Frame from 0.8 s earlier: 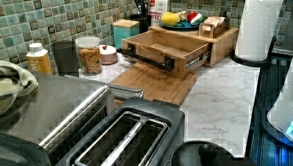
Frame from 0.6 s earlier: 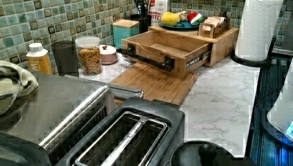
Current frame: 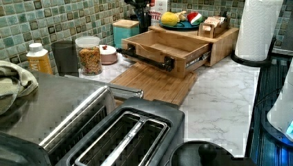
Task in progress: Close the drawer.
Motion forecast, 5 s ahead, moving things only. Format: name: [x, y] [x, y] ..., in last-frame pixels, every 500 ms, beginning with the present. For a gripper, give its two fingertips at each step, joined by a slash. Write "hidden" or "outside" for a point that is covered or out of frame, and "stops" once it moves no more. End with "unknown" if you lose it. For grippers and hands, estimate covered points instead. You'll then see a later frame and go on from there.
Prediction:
wooden drawer with black handle: [165, 52] [165, 52] [165, 52] [165, 52] [166, 52] [167, 51] [169, 51] [175, 47] [186, 42] [191, 40] [191, 40]
black robot gripper: [140, 24]/[143, 25] [132, 48]/[135, 49] [130, 54]/[133, 55] [127, 56]/[131, 57] [130, 57]/[134, 58] [135, 58]/[138, 59] [139, 60]/[142, 61] [148, 57]/[151, 58] [161, 51]/[164, 52] [167, 48]/[170, 49] [168, 48]/[170, 49]

